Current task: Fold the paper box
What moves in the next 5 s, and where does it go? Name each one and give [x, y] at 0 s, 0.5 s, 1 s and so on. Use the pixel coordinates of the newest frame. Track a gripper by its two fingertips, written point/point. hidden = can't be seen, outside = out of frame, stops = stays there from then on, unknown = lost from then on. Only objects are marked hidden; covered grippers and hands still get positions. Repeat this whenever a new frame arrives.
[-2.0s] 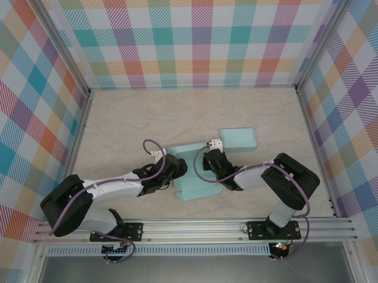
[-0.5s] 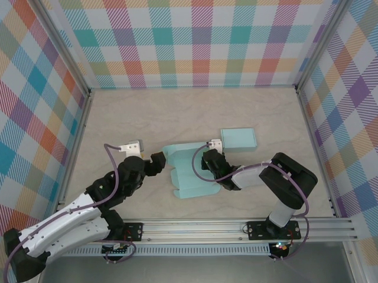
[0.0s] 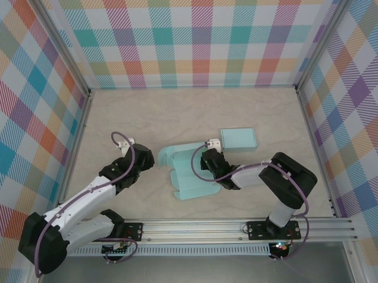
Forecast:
light blue foldable paper box: [192, 169] [187, 169] [190, 170] [188, 170] [187, 170] stops
robot's left gripper: [128, 160]/[146, 154] [137, 162]/[154, 157] [149, 161]/[163, 159] [144, 164]/[158, 162] [143, 179]/[160, 173] [146, 187]/[165, 183] [141, 181]/[161, 175] [146, 185]/[166, 180] [143, 189]/[162, 185] [143, 184]/[161, 180] [133, 170]/[143, 167]
robot's right gripper: [205, 153]/[207, 153] [200, 152]/[201, 152] stops

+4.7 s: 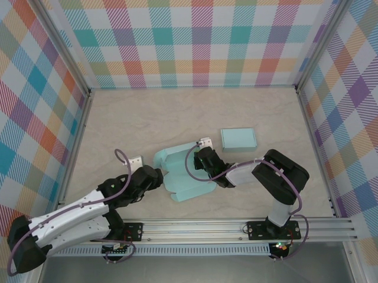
light blue foldable paper box: [184, 171] [184, 171] [185, 170] [185, 170] [186, 169] [187, 170] [187, 170] [186, 170] [183, 169] [175, 168] [174, 169]
robot's left gripper: [141, 177]/[157, 173] [129, 167]/[136, 165] [140, 161]/[147, 161] [152, 159]/[159, 160] [156, 156]/[166, 158] [155, 159]/[163, 161] [154, 159]/[166, 163] [156, 159]/[169, 162] [160, 151]/[166, 153] [158, 148]/[159, 148] [154, 149]/[162, 149]

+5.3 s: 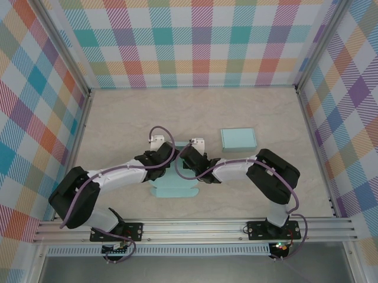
light blue foldable paper box: [174, 170] [174, 170] [174, 165] [180, 171] [187, 177] [194, 180] [193, 170] [193, 169] [188, 168] [184, 167] [184, 167]
robot's left gripper: [152, 153]/[161, 153] [146, 159]/[158, 158] [155, 153]/[157, 153] [148, 156]/[168, 153] [144, 153]/[166, 148] [134, 155]/[156, 149] [129, 155]/[151, 148] [116, 159]/[139, 150] [118, 160]/[141, 153] [119, 157]/[141, 150] [131, 153]/[152, 151]
robot's right gripper: [190, 154]/[191, 154] [190, 154]/[191, 154] [190, 153]/[191, 153] [193, 152]/[195, 152] [201, 161]/[202, 161] [205, 168]/[206, 167] [206, 164]/[208, 163] [206, 164]/[210, 162] [194, 160]/[209, 149] [191, 132]/[214, 125] [220, 162]/[243, 161]

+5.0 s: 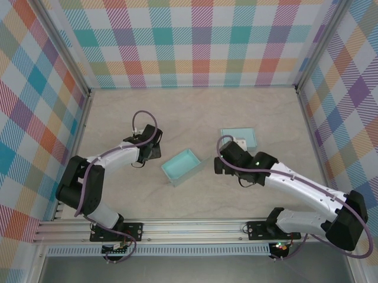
light blue foldable paper box: [184, 167] [182, 168] [182, 167] [186, 162] [189, 155] [189, 155] [189, 155] [188, 155] [186, 152] [184, 149] [184, 148]
closed light blue paper box: [239, 140] [239, 140] [239, 140] [239, 140] [250, 141] [258, 141] stops
robot's left gripper: [131, 154]/[152, 151] [134, 159]/[154, 156] [140, 167]/[161, 165] [150, 177]/[171, 174] [144, 171]/[165, 166] [141, 144]/[161, 144] [159, 133]/[173, 142] [167, 124]/[178, 136] [168, 130]/[176, 140] [166, 131]/[172, 137] [166, 133]/[169, 135]
robot's right gripper: [220, 163]/[243, 162] [210, 175]/[222, 177] [202, 169]/[209, 171] [192, 148]/[200, 150] [209, 144]/[224, 147] [223, 155]/[242, 157] [209, 166]/[224, 163] [204, 158]/[213, 156] [204, 151]/[205, 151] [203, 149]/[203, 148] [202, 143]/[203, 143]

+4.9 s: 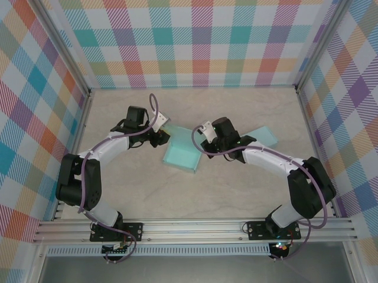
light blue foldable paper box: [184, 148] [183, 147] [186, 145] [183, 146] [183, 144] [185, 137] [185, 136] [184, 137] [183, 140] [181, 144] [183, 146]
robot's left gripper: [166, 132]/[169, 136] [167, 135]/[167, 135] [168, 137]/[168, 137] [162, 135]/[167, 135] [164, 136]/[165, 136] [167, 127]/[167, 127] [166, 128]/[167, 128] [166, 133]/[166, 133] [158, 143]/[165, 140] [147, 148]/[166, 143] [136, 152]/[157, 144]
robot's right gripper: [203, 144]/[203, 144] [203, 140]/[204, 140] [202, 135]/[204, 134] [201, 136]/[202, 136] [199, 135]/[200, 135] [198, 123]/[199, 123] [196, 125]/[197, 125] [196, 132]/[197, 132] [195, 137]/[196, 137] [197, 144]/[198, 144] [195, 149]/[200, 147]

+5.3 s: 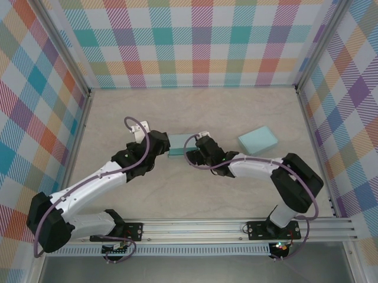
light blue foldable paper box: [184, 146] [184, 146] [184, 146] [184, 146] [185, 146] [184, 148] [184, 148] [187, 153] [188, 156] stops
robot's left gripper: [138, 142]/[161, 136] [141, 133]/[164, 129] [149, 135]/[170, 133] [150, 137]/[171, 135] [149, 143]/[170, 141] [149, 146]/[169, 144] [151, 146]/[170, 144] [157, 150]/[175, 147] [143, 144]/[165, 139] [113, 158]/[133, 147] [107, 163]/[127, 150]
robot's right gripper: [191, 153]/[207, 148] [198, 142]/[219, 140] [199, 140]/[219, 141] [198, 142]/[218, 143] [198, 145]/[218, 146] [199, 149]/[218, 150] [198, 150]/[216, 151] [200, 154]/[218, 155] [194, 163]/[214, 156] [186, 174]/[198, 160] [186, 170]/[193, 156]

